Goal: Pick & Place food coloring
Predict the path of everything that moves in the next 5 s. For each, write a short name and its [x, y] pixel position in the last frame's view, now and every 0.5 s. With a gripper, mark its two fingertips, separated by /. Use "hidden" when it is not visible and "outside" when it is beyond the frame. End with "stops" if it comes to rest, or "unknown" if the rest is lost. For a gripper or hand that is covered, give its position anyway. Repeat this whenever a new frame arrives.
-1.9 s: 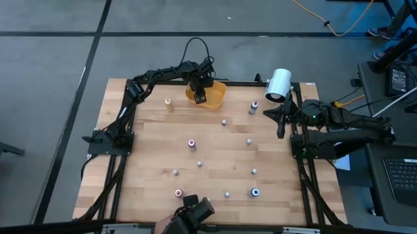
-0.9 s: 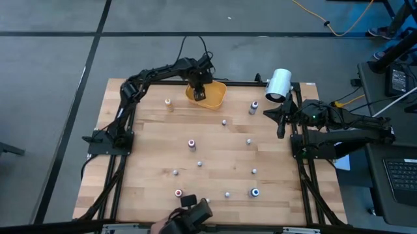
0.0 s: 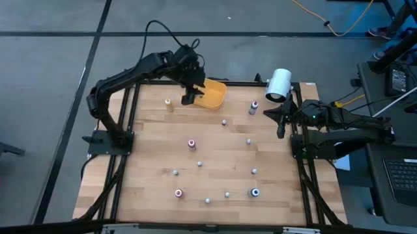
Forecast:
robot's left gripper: [205, 89]/[204, 96] [203, 115]/[200, 121] [204, 139]/[203, 145] [205, 152]/[204, 158] [200, 158]/[200, 165] [199, 160]/[199, 168] [201, 159]/[201, 167] [200, 159]/[200, 167] stops

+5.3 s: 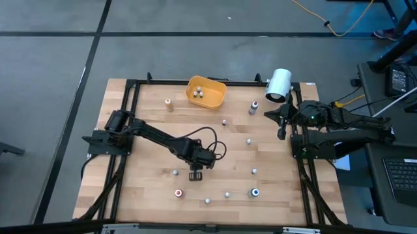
robot's left gripper: [200, 163]/[200, 166] [206, 156]/[206, 158] [206, 153]/[206, 156] [206, 139]/[207, 141] [195, 98]/[196, 100] [190, 88]/[191, 90] [193, 91]/[193, 93] [199, 96]/[199, 97] [197, 98]/[198, 99] [196, 97]/[197, 101] [204, 87]/[204, 91]

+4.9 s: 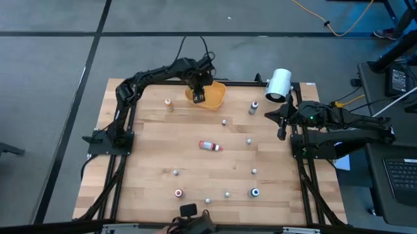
robot's left gripper: [201, 90]/[202, 94] [202, 93]/[202, 97] [190, 108]/[189, 113] [177, 142]/[178, 146] [174, 162]/[175, 167] [172, 165]/[176, 174] [173, 166]/[176, 175] [175, 169]/[178, 178] [176, 171]/[177, 175] [175, 167]/[175, 169] [178, 124]/[179, 127]

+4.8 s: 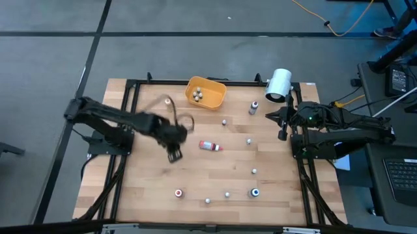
robot's left gripper: [178, 145]/[179, 148] [176, 106]/[177, 108] [184, 83]/[185, 86] [199, 79]/[200, 81] [203, 87]/[203, 89] [204, 89]/[205, 91] [204, 91]/[204, 93] [203, 92]/[204, 95] [203, 90]/[204, 94] [206, 82]/[208, 87] [212, 92]/[213, 97]

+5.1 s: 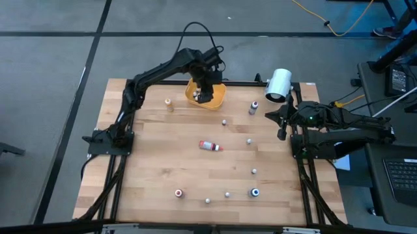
robot's left gripper: [213, 93]/[213, 98] [218, 105]/[216, 111] [225, 109]/[224, 116] [225, 115]/[224, 124] [227, 118]/[225, 126] [225, 119]/[224, 127] [225, 120]/[224, 126] [224, 122]/[224, 124] [225, 103]/[225, 106] [215, 89]/[215, 91] [203, 75]/[204, 78]

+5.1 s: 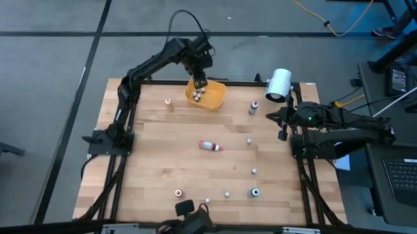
robot's left gripper: [203, 78]/[203, 81] [203, 93]/[204, 95] [205, 93]/[205, 95] [204, 94]/[205, 96] [203, 95]/[203, 98] [203, 93]/[204, 98] [213, 87]/[214, 92] [206, 105]/[206, 110] [199, 139]/[197, 146] [197, 161]/[196, 169] [195, 187]/[193, 195]

